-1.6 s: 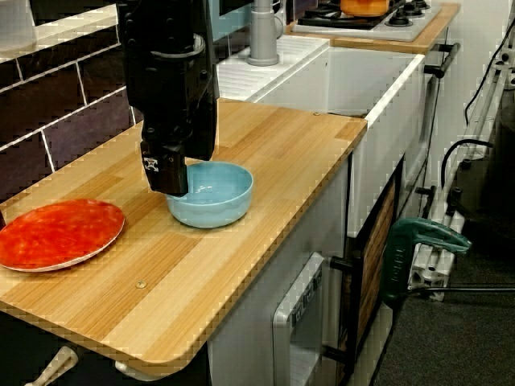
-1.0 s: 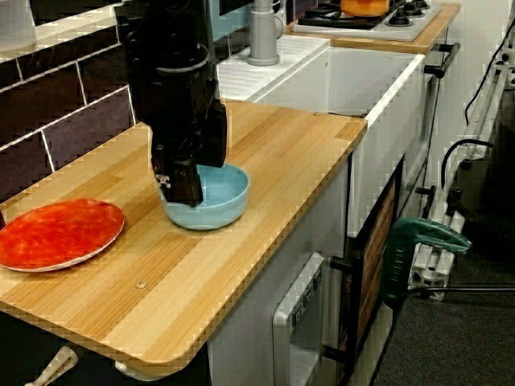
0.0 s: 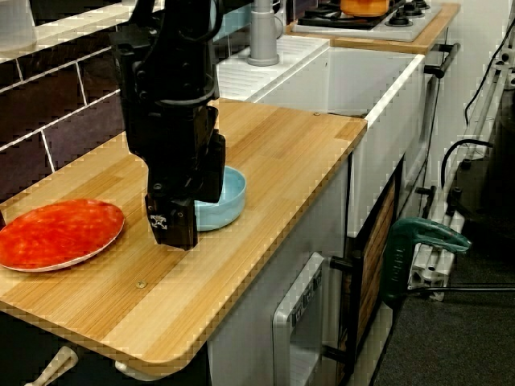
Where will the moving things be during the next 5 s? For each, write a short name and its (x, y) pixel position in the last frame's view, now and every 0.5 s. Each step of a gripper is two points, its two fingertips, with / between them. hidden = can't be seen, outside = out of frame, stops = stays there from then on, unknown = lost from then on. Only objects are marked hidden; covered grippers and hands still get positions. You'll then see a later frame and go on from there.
light blue bowl: (201, 197) (201, 197) (211, 187) (235, 162) (260, 144) (286, 127) (312, 111) stops
black robot gripper: (178, 245)/(206, 200) (179, 247)/(207, 203) (195, 234)/(220, 193) (232, 200)/(253, 164) (260, 175)/(280, 144) (285, 152)/(305, 126) (311, 129)/(330, 108) (305, 111)/(326, 89) (303, 100)/(323, 80) (307, 100)/(321, 87) (311, 100)/(319, 93)

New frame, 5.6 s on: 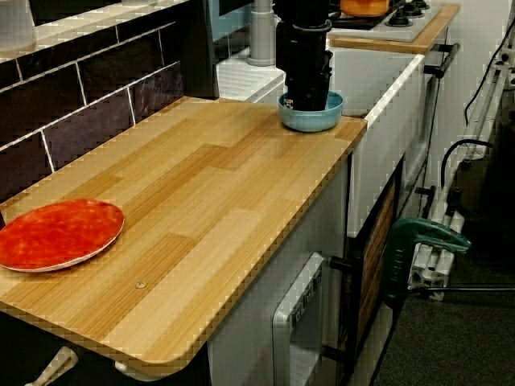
light blue bowl: (311, 111) (288, 112) (268, 115) (251, 122) (234, 129) (217, 136) (201, 148) (194, 152) stops
black robot gripper: (307, 117)/(315, 110) (279, 117)/(288, 111) (256, 120)/(267, 113) (239, 127)/(252, 118) (222, 134)/(237, 123) (202, 141)/(218, 128) (165, 152)/(186, 131) (127, 156)/(151, 128) (111, 165)/(134, 135) (128, 190)/(148, 162) (130, 170)/(154, 149)

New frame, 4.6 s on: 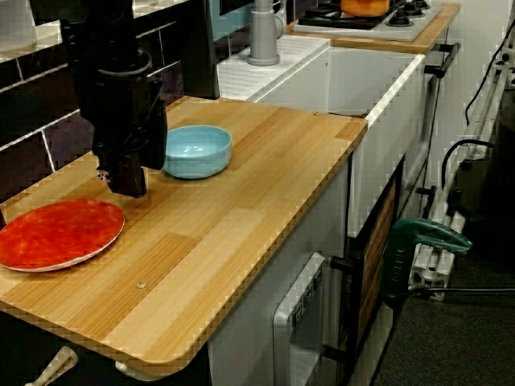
light blue bowl: (194, 152) (195, 152) (200, 150) (204, 148) (204, 148) (204, 148) (204, 148) (214, 149) (231, 151) (245, 153) (245, 153)
black robot gripper: (131, 195)/(151, 167) (134, 166)/(159, 145) (159, 149)/(182, 128) (180, 135)/(201, 115) (189, 135)/(211, 116) (197, 138)/(219, 120) (198, 153)/(221, 134) (216, 157)/(240, 137) (246, 154)/(270, 133) (268, 151)/(293, 130) (258, 151)/(283, 130)

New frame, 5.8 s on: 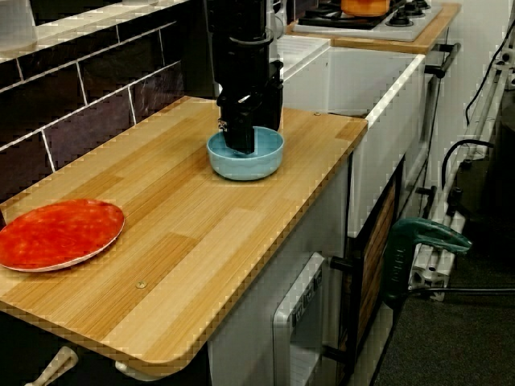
light blue bowl: (245, 153) (248, 151) (269, 139) (290, 131) (313, 125) (322, 122) (322, 122) (322, 122) (322, 122) (317, 125) (312, 127)
black robot gripper: (242, 151)/(267, 131) (259, 149)/(273, 135) (284, 134)/(295, 125) (308, 124)/(317, 116) (329, 116)/(339, 109) (325, 118)/(346, 104) (312, 108)/(338, 89) (300, 101)/(328, 80) (288, 124)/(316, 102) (288, 132)/(309, 114) (289, 140)/(301, 126)

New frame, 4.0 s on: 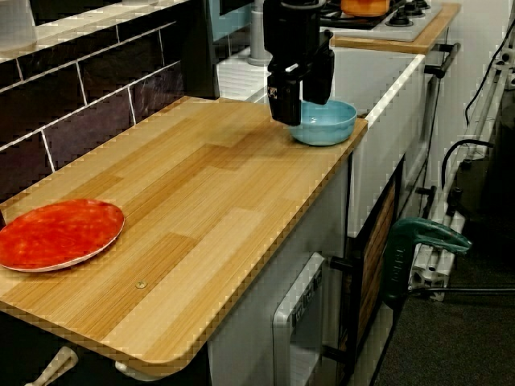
light blue bowl: (322, 122) (317, 125) (312, 127) (288, 136) (251, 149) (219, 164) (205, 182) (192, 200) (189, 203) stops
black robot gripper: (288, 124)/(316, 102) (288, 132)/(309, 114) (289, 140)/(301, 126) (268, 154)/(276, 142) (233, 173)/(240, 159) (202, 192)/(209, 176) (188, 212)/(197, 191) (174, 232)/(184, 206) (160, 252)/(174, 217) (146, 272)/(165, 227) (132, 291)/(155, 237)

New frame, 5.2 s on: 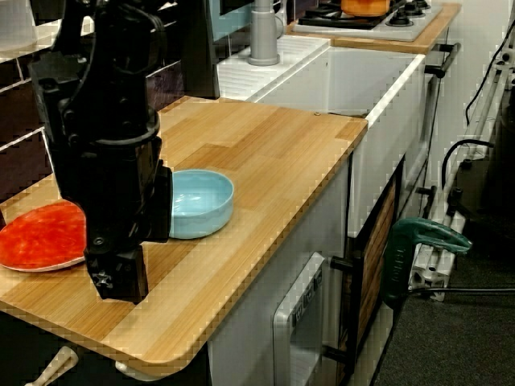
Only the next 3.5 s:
light blue bowl: (189, 203) (198, 194) (208, 185) (225, 170) (250, 146) (273, 126) (280, 122) (287, 119)
black robot gripper: (126, 299)/(151, 240) (134, 280)/(159, 227) (142, 261)/(167, 214) (174, 241)/(199, 203) (201, 208)/(227, 178) (225, 174)/(251, 151) (238, 150)/(266, 127) (252, 125)/(280, 102)

